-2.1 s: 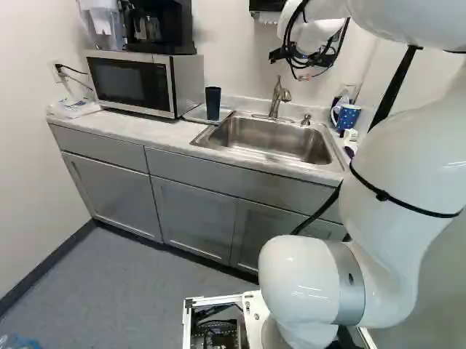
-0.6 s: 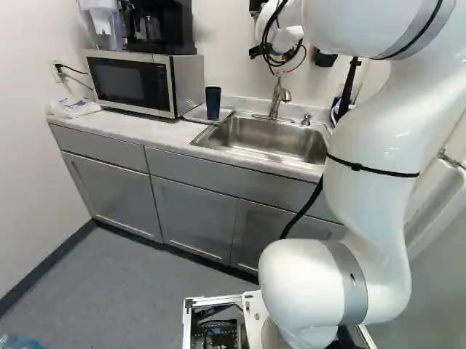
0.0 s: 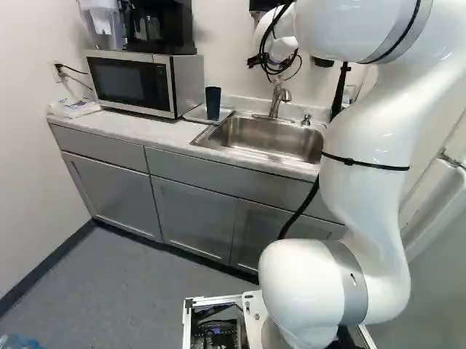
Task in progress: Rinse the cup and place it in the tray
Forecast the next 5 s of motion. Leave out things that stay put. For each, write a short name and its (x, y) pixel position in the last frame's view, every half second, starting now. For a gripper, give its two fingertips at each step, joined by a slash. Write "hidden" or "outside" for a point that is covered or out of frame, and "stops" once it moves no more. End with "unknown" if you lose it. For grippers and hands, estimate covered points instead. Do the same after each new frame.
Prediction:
black robot gripper with orange tips: (250, 66)/(282, 69) (250, 68)/(282, 71) (251, 67)/(284, 70) (252, 66)/(286, 69) (255, 66)/(289, 68) (264, 69)/(298, 72) (269, 81)/(304, 84) (274, 93)/(310, 97) (278, 104)/(315, 108) (278, 108)/(316, 112) (279, 112)/(317, 116)

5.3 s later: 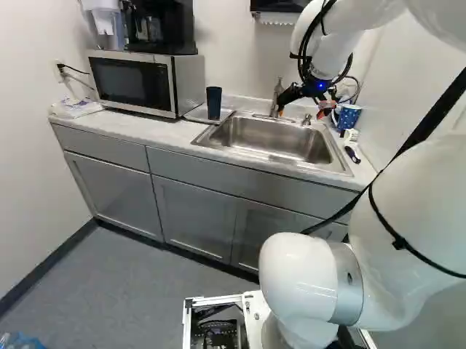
black robot gripper with orange tips: (280, 114)/(317, 119) (280, 115)/(317, 119) (280, 115)/(317, 119) (280, 115)/(317, 119) (280, 115)/(317, 119) (280, 115)/(317, 119) (280, 115)/(317, 119) (276, 117)/(313, 122) (273, 119)/(310, 124) (269, 122)/(306, 128) (261, 130)/(298, 135)

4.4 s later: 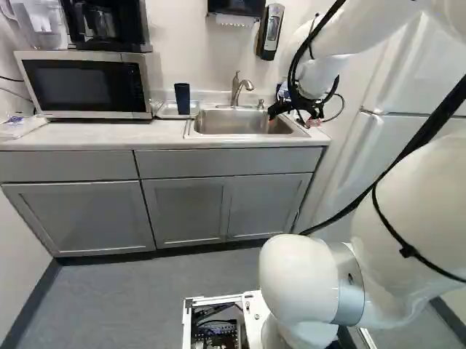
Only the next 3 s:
black robot gripper with orange tips: (270, 121)/(307, 127) (263, 129)/(300, 134) (255, 137)/(292, 141) (247, 146)/(284, 150) (243, 153)/(279, 156) (240, 157)/(276, 161) (239, 159)/(275, 163)

